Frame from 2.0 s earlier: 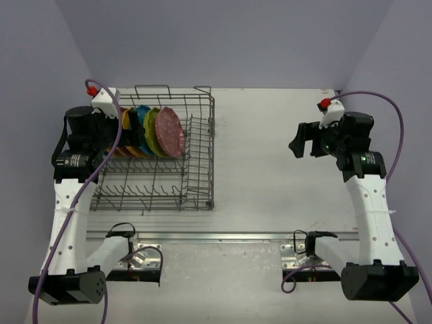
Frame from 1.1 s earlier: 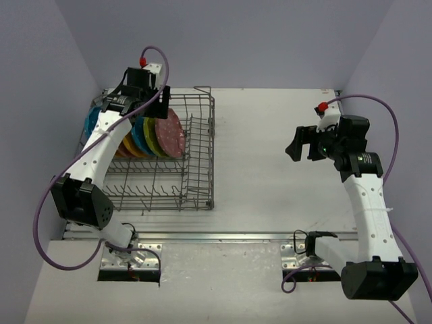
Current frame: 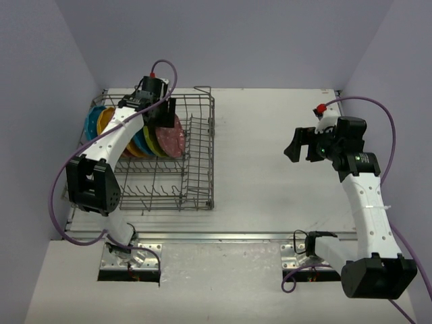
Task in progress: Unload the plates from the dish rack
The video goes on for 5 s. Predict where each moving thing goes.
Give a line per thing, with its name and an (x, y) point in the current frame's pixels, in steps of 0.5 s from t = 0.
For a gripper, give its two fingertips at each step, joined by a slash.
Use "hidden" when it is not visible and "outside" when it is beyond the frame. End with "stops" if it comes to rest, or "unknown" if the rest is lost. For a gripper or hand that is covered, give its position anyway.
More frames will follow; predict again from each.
pink polka-dot plate: (170, 132) (170, 132) (171, 132) (165, 112) (182, 100) (205, 111) (211, 118) (214, 121) (232, 125) (276, 131) (266, 169)
robot's left gripper: (156, 122)/(170, 125) (160, 128)/(170, 128) (164, 129)/(167, 130) (158, 115)/(162, 115) (162, 94)/(166, 95) (199, 107)/(200, 108) (204, 114)/(205, 115) (207, 115)/(208, 116) (199, 108)/(211, 115) (181, 96)/(200, 103) (170, 93)/(192, 100)
robot's right gripper: (286, 150)/(307, 148) (284, 151)/(305, 150) (283, 151)/(304, 150) (286, 145)/(308, 142) (275, 126)/(290, 124) (244, 117)/(251, 113) (236, 110)/(246, 108) (232, 119)/(232, 118) (248, 123)/(248, 124) (292, 136)/(293, 137) (282, 167)/(284, 167)

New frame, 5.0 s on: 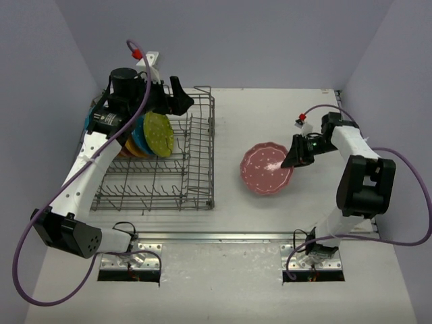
pink polka-dot plate: (267, 168) (262, 176) (262, 179) stops
green polka-dot plate: (159, 132) (159, 132) (159, 132) (159, 132) (159, 132) (159, 132) (160, 132) (160, 131) (157, 115) (176, 107) (187, 121)
robot's left gripper: (170, 93)/(192, 100) (168, 94)/(190, 101) (166, 98)/(188, 105) (150, 99)/(175, 105) (139, 115)/(162, 117) (141, 121)/(162, 123) (151, 125)/(160, 126) (154, 125)/(158, 125) (147, 107)/(151, 108) (159, 90)/(162, 91) (178, 102)/(180, 103)
robot's right gripper: (282, 167)/(284, 167) (275, 173)/(277, 174) (276, 178)/(282, 179) (283, 160)/(295, 160) (293, 121)/(316, 113) (294, 121)/(318, 113) (291, 123)/(313, 115) (285, 127)/(306, 121) (283, 127)/(303, 122) (271, 118)/(285, 116) (229, 123)/(235, 119)

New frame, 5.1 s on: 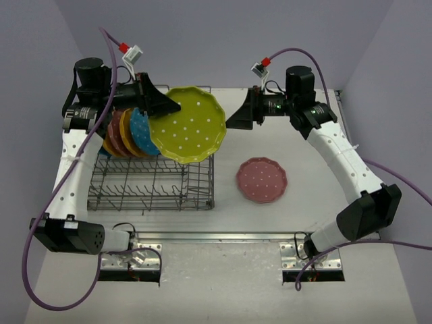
green polka-dot plate: (187, 125) (190, 129) (191, 130) (197, 133) (232, 130) (280, 135) (272, 163) (266, 174) (264, 177) (262, 179) (261, 180)
robot's left gripper: (179, 103)/(180, 105) (181, 106)/(182, 107) (185, 109)/(186, 110) (190, 112)/(191, 114) (182, 104)/(193, 112) (168, 93)/(185, 100) (163, 94)/(181, 101) (163, 97)/(182, 104) (162, 98)/(180, 104) (140, 96)/(165, 99) (129, 112)/(148, 113)
robot's right gripper: (223, 125)/(229, 120) (227, 118)/(232, 116) (223, 125)/(222, 122) (212, 122)/(213, 122) (244, 117)/(245, 117) (294, 127)/(296, 128) (287, 157)/(289, 157) (276, 166)/(278, 167) (273, 170)/(275, 170) (284, 162)/(295, 160) (282, 137)/(302, 132)

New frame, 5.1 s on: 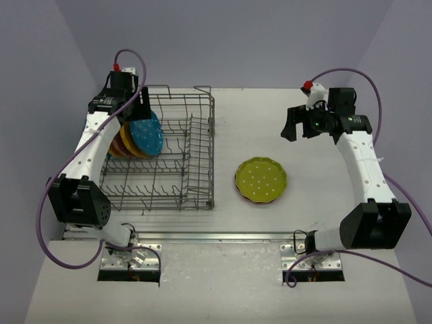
blue polka-dot plate: (146, 130) (147, 130) (146, 119) (151, 94) (185, 103) (200, 117) (206, 123) (248, 132) (271, 160) (268, 175) (264, 176)
robot's left gripper: (126, 114)/(144, 114) (135, 126)/(146, 126) (139, 124)/(142, 124) (129, 81)/(133, 82) (173, 95)/(175, 96) (192, 107)/(193, 108) (197, 111)/(198, 112) (180, 97)/(191, 101) (173, 93)/(185, 97) stops
robot's right gripper: (283, 134)/(303, 128) (281, 136)/(301, 132) (279, 137)/(298, 133) (276, 124)/(293, 119) (263, 109)/(268, 105) (237, 112)/(241, 107) (221, 118)/(222, 118) (276, 117)/(276, 118) (285, 153)/(287, 155) (278, 169)/(280, 170) (273, 170)/(275, 170)

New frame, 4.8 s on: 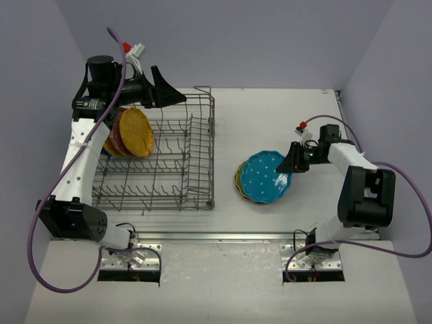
orange polka-dot plate: (136, 132) (136, 132) (136, 132) (136, 132) (136, 132) (136, 132) (139, 132) (139, 132) (138, 93) (173, 106) (191, 130)
robot's left gripper: (172, 94)/(185, 98) (169, 97)/(183, 101) (159, 97)/(177, 101) (121, 105)/(144, 107) (118, 114)/(140, 115) (120, 121)/(141, 122) (135, 127)/(139, 127) (135, 126)/(139, 126) (129, 87)/(134, 87) (168, 102)/(169, 104) (185, 123)/(186, 124)
robot's right gripper: (276, 170)/(278, 171) (272, 168)/(278, 169) (281, 163)/(292, 162) (282, 147)/(302, 141) (282, 142)/(303, 135) (281, 144)/(301, 137) (279, 144)/(298, 137) (277, 144)/(296, 138) (272, 137)/(288, 132) (243, 116)/(249, 112) (209, 128)/(213, 122)

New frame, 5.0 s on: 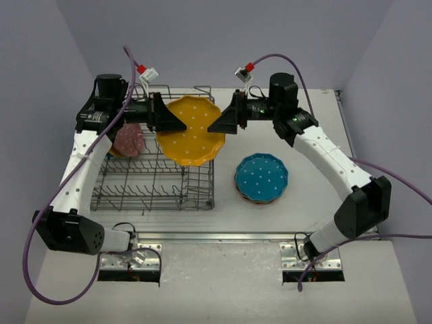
orange polka-dot plate: (191, 130) (206, 132) (239, 135) (265, 156) (266, 169) (263, 171) (261, 173) stops
robot's left gripper: (185, 123)/(186, 124) (183, 119)/(188, 125) (167, 105)/(180, 112) (154, 98)/(173, 105) (154, 100)/(173, 106) (154, 100)/(173, 106) (153, 101)/(173, 106) (138, 99)/(162, 102) (103, 107)/(128, 107) (105, 116)/(127, 116) (109, 128)/(129, 127)
robot's right gripper: (209, 128)/(213, 122) (213, 129)/(214, 129) (279, 123)/(280, 123) (289, 154)/(291, 155) (282, 165)/(284, 166) (278, 165)/(280, 166) (273, 167)/(280, 167) (279, 146)/(295, 144) (283, 133)/(302, 128) (278, 142)/(297, 137) (277, 143)/(296, 138)

